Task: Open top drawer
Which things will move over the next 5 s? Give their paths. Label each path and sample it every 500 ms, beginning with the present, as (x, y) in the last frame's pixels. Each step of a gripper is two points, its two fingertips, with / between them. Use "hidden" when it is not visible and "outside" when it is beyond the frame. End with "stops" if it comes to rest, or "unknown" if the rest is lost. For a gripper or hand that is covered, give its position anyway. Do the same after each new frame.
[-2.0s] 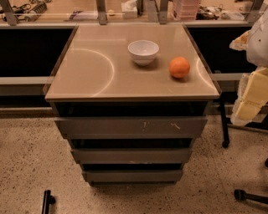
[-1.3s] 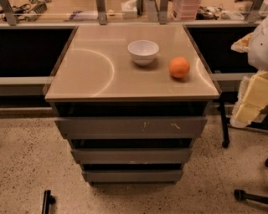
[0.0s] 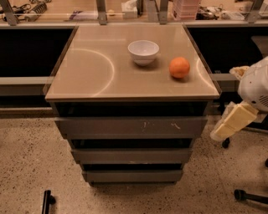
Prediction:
white gripper with yellow fingers: (230, 71)/(213, 137) (220, 96)/(199, 150) (211, 100)/(188, 139) (202, 111)/(192, 126) (197, 113)/(194, 118) (194, 112)/(193, 114) (192, 111)/(191, 113) (186, 110)/(186, 112) (183, 108)/(182, 110) (182, 109)/(181, 111) (180, 110)/(180, 112)

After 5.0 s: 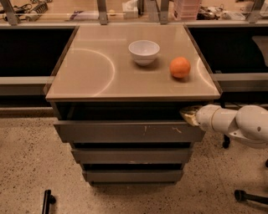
gray drawer: (131, 123) (131, 126) (131, 128) (131, 130) (131, 130) (131, 130) (131, 131) (131, 134) stops
white gripper with yellow fingers: (180, 110)/(180, 112) (182, 115)/(182, 117) (184, 120)/(184, 122) (185, 124)/(184, 126) (183, 125)/(183, 127) (182, 125)/(182, 127) (180, 126)/(180, 128) (179, 138)/(179, 140) (182, 158)/(182, 162) (186, 171)/(186, 174) (189, 171)/(189, 175)

